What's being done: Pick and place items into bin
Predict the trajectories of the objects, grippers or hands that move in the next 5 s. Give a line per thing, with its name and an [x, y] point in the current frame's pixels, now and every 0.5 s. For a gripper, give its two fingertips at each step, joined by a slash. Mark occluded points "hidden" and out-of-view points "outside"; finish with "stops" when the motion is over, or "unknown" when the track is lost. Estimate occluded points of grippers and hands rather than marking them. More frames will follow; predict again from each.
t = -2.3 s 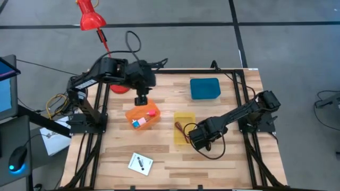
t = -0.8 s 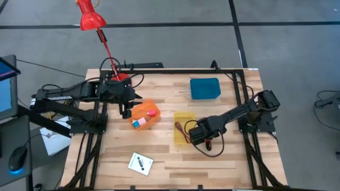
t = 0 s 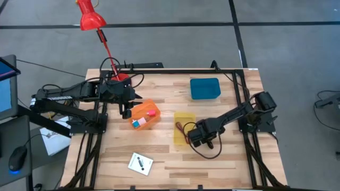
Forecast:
black cable with red tie: [208, 140] [209, 138] hidden hidden hidden hidden hidden [185, 125] stops
small black plastic piece: hidden [206, 121] [203, 114] [191, 110] [184, 114] [182, 113] [180, 117] [178, 123] [173, 130] [168, 139] [164, 142]
robot's left gripper: [142, 98]/[142, 102] [142, 98]/[142, 102] [142, 98]/[142, 102] [142, 98]/[142, 102] [142, 98]/[142, 102] [142, 98]/[142, 102] [141, 101]/[141, 105] [136, 127]/[135, 130] [134, 138]/[133, 142] [132, 147]/[131, 151] [132, 157]/[131, 158]
robot's right gripper: [205, 140]/[208, 138] [207, 137]/[210, 135] [194, 124]/[196, 123] [183, 122]/[185, 120] [182, 127]/[183, 125] [179, 128]/[183, 123] [173, 129]/[176, 123] [166, 146]/[166, 140] [162, 151]/[161, 145] [159, 162]/[156, 157] [157, 162]/[155, 158]

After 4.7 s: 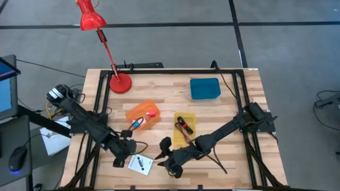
white flat product box: [140, 164] [140, 164] [140, 164] [140, 164] [140, 164] [140, 164] [140, 164] [142, 164] [143, 164] [146, 164] [150, 163]
small black plastic piece: [165, 143] [164, 142] [165, 144] [164, 147] [158, 150] [155, 155] [152, 150] [157, 145] [176, 138] [180, 138] [181, 139]
robot's left gripper: [131, 151]/[131, 155] [134, 160]/[134, 160] [135, 162]/[135, 162] [134, 159]/[134, 159] [134, 159]/[134, 159] [134, 160]/[134, 160] [133, 161]/[133, 161] [138, 158]/[138, 158] [149, 155]/[149, 155] [144, 167]/[144, 167] [151, 168]/[151, 168]
robot's right gripper: [157, 163]/[155, 159] [156, 163]/[154, 158] [159, 167]/[154, 159] [160, 169]/[155, 162] [155, 171]/[150, 164] [153, 173]/[147, 167] [152, 170]/[147, 164] [154, 167]/[149, 160] [172, 163]/[170, 154] [176, 162]/[175, 156] [175, 160]/[175, 160]

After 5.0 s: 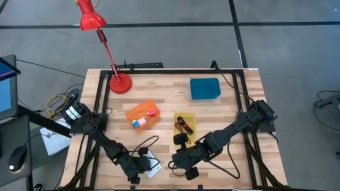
white flat product box: [149, 164] [158, 151] [160, 146] [159, 145] [158, 145] [158, 145] [158, 145] [157, 144] [156, 145] [158, 142] [177, 112]
small black plastic piece: [181, 138] [180, 140] [178, 145] [174, 144] [170, 141] [169, 140] [168, 140] [166, 138] [165, 138] [169, 137] [192, 109]
robot's left gripper: [151, 169]/[151, 169] [163, 150]/[163, 150] [162, 147]/[162, 147] [152, 138]/[152, 138] [152, 140]/[152, 140] [152, 140]/[152, 140] [152, 141]/[152, 141] [152, 143]/[152, 143] [153, 145]/[153, 145] [154, 142]/[154, 142] [149, 127]/[149, 127]
robot's right gripper: [175, 160]/[175, 160] [175, 162]/[175, 162] [175, 164]/[175, 163] [172, 158]/[170, 154] [171, 158]/[167, 151] [169, 153]/[166, 147] [168, 149]/[165, 144] [164, 149]/[162, 144] [160, 143]/[158, 140] [162, 145]/[162, 144] [175, 115]/[176, 113]

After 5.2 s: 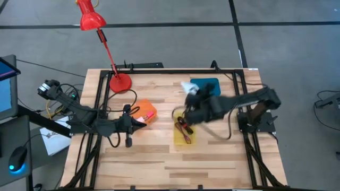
white flat product box: [191, 90] hidden [206, 89] stops
small black plastic piece: [209, 86] [226, 98] [206, 125] stops
robot's left gripper: [147, 125]/[147, 125] [147, 122]/[147, 122] [147, 121]/[147, 121] [146, 121]/[146, 121] [145, 121]/[145, 121] [145, 121]/[145, 121] [145, 121]/[145, 121] [143, 120]/[143, 120] [127, 105]/[127, 105] [127, 112]/[127, 112] [127, 110]/[127, 110]
robot's right gripper: [194, 93]/[194, 92] [209, 86]/[210, 85] [210, 88]/[210, 87] [208, 89]/[210, 87] [209, 89]/[212, 86] [209, 90]/[214, 84] [204, 83]/[209, 77] [198, 86]/[203, 80] [202, 86]/[207, 79] [203, 99]/[207, 91] [206, 109]/[207, 102]

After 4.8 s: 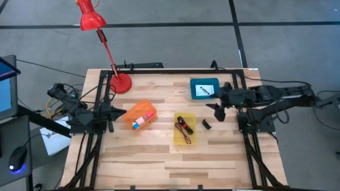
robot's right gripper: [206, 104]/[209, 96] [206, 114]/[207, 107] [208, 119]/[208, 111] [209, 123]/[208, 115] [214, 122]/[212, 113] [216, 121]/[214, 113] [220, 121]/[218, 112] stops

